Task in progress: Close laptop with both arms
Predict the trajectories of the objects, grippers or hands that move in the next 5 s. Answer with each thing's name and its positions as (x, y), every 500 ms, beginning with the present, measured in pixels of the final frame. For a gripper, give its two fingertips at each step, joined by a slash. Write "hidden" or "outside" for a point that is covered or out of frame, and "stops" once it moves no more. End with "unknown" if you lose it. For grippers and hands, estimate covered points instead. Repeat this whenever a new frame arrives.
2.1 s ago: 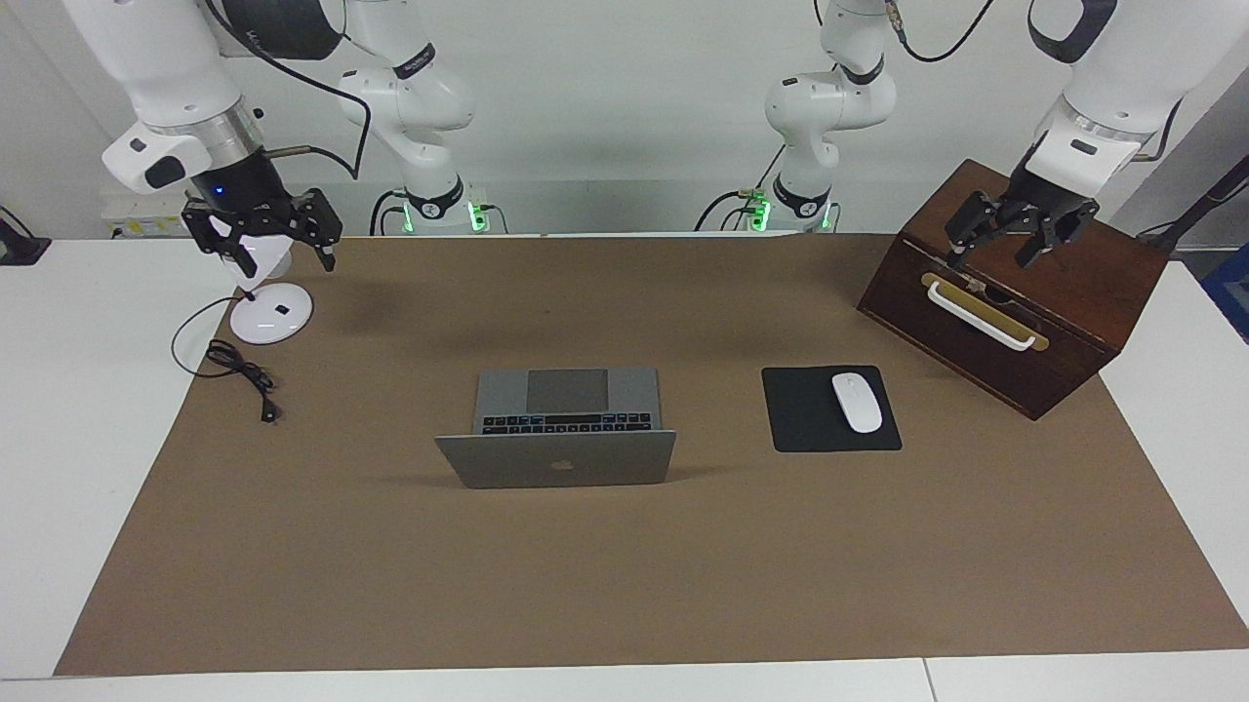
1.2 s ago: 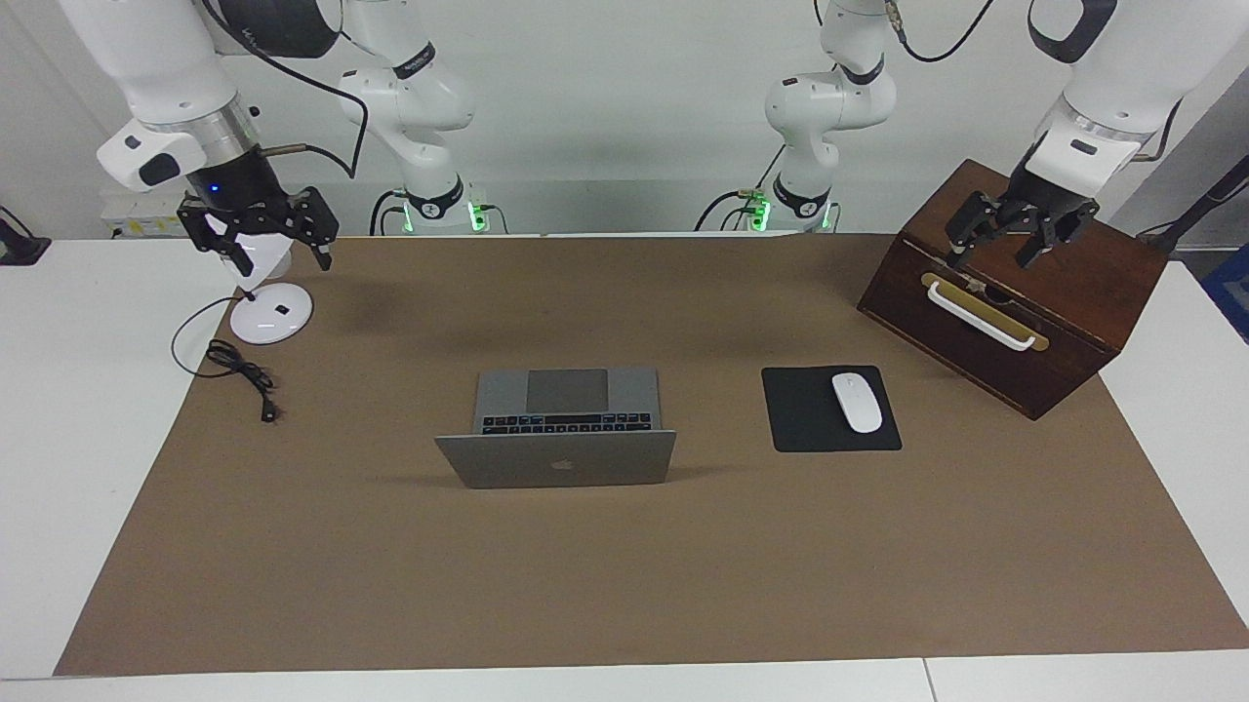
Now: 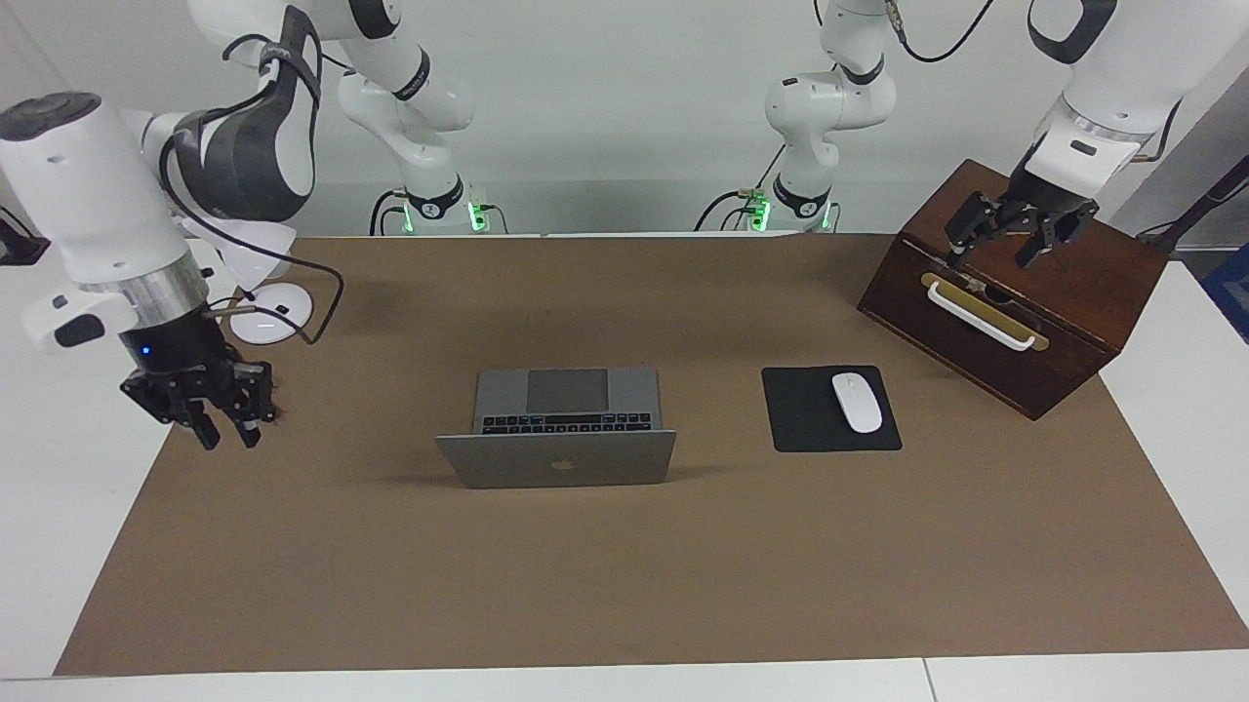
robot's left gripper: (958, 261)/(1021, 260) (962, 272)/(1004, 271) (981, 287)/(982, 287) (923, 312)/(924, 312) (813, 320)/(814, 320) (736, 319)/(737, 319) (687, 351)/(687, 351) (670, 368)/(670, 368) (654, 385)/(655, 385) stops
robot's right gripper: (215, 455)/(251, 453) (303, 530)/(304, 530) (463, 515)/(464, 515) (544, 496)/(545, 496) (531, 500)/(532, 500) (525, 501)/(526, 501) (525, 463)/(526, 463) (535, 423)/(535, 423) stops

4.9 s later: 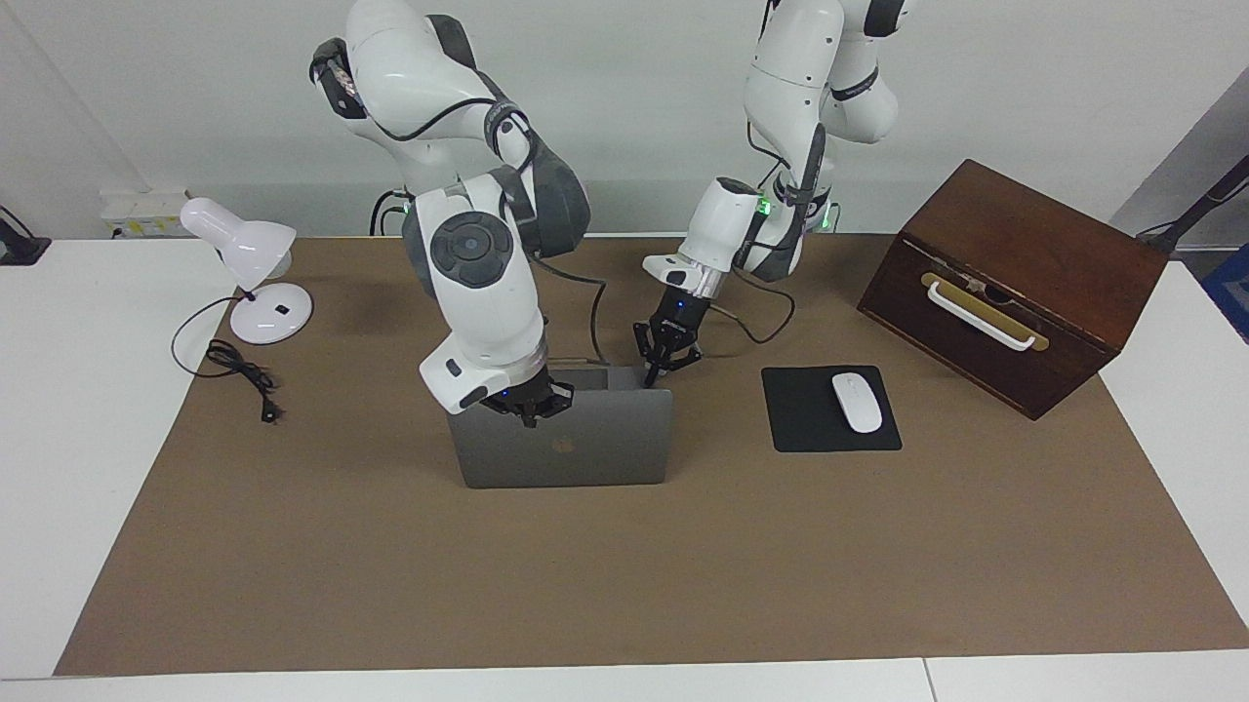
robot's left gripper: (649, 386)/(649, 386) (649, 386)/(649, 386) (648, 386)/(649, 386) (648, 386)/(649, 386) (648, 386)/(649, 386) (648, 386)/(649, 386) (648, 386)/(649, 386) (648, 386)/(649, 386) (648, 386)/(649, 386) (658, 376)/(658, 377) (702, 340)/(702, 340)
robot's right gripper: (531, 422)/(531, 422) (521, 409)/(522, 409) (515, 401)/(516, 401) (512, 408)/(512, 408) (515, 419)/(515, 420) (520, 428)/(521, 428) (520, 434)/(520, 434) (477, 467)/(485, 468) (338, 461)/(403, 457) (272, 359)/(349, 356) (247, 308)/(324, 309)

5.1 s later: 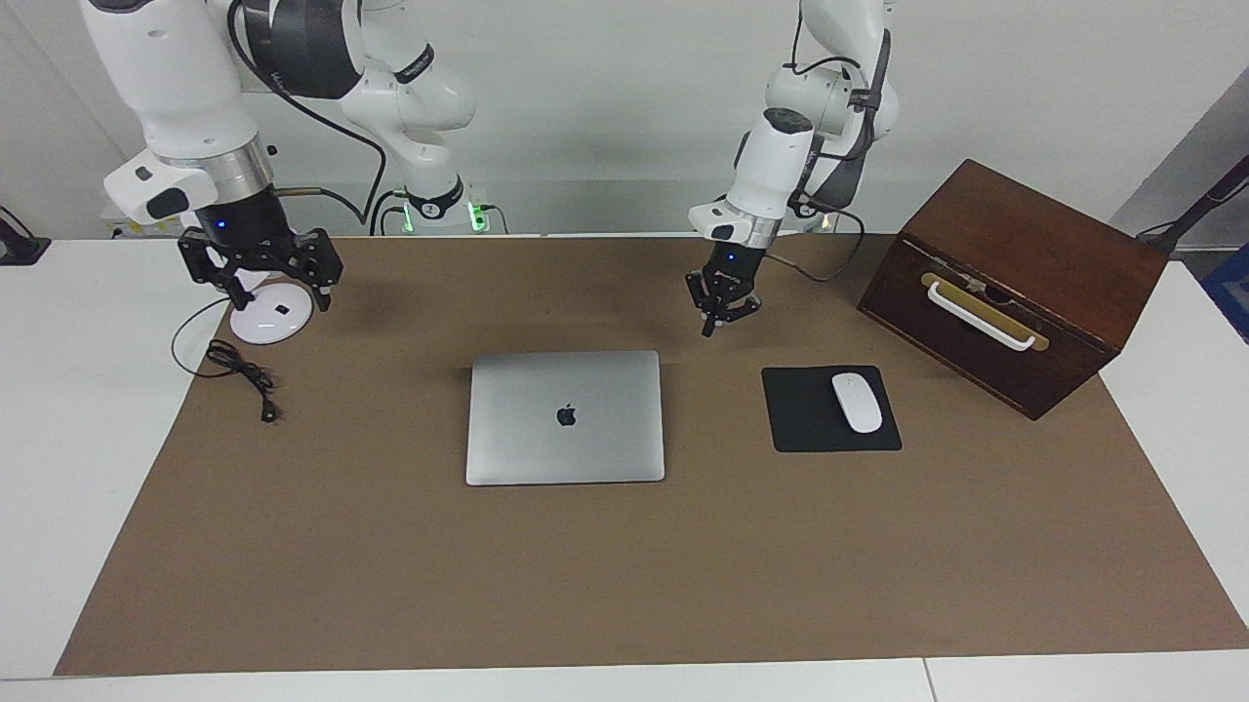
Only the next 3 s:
robot's left gripper: (708, 334)/(709, 334) (775, 290)/(775, 290) (846, 278)/(870, 283) (917, 268)/(978, 271) (960, 249)/(1025, 251) (969, 248)/(1036, 250) (969, 248)/(1036, 249)
robot's right gripper: (244, 305)/(321, 306) (236, 290)/(311, 292) (230, 274)/(307, 277) (230, 275)/(307, 276) (229, 276)/(307, 275) (229, 276)/(307, 275) (246, 282)/(321, 279)

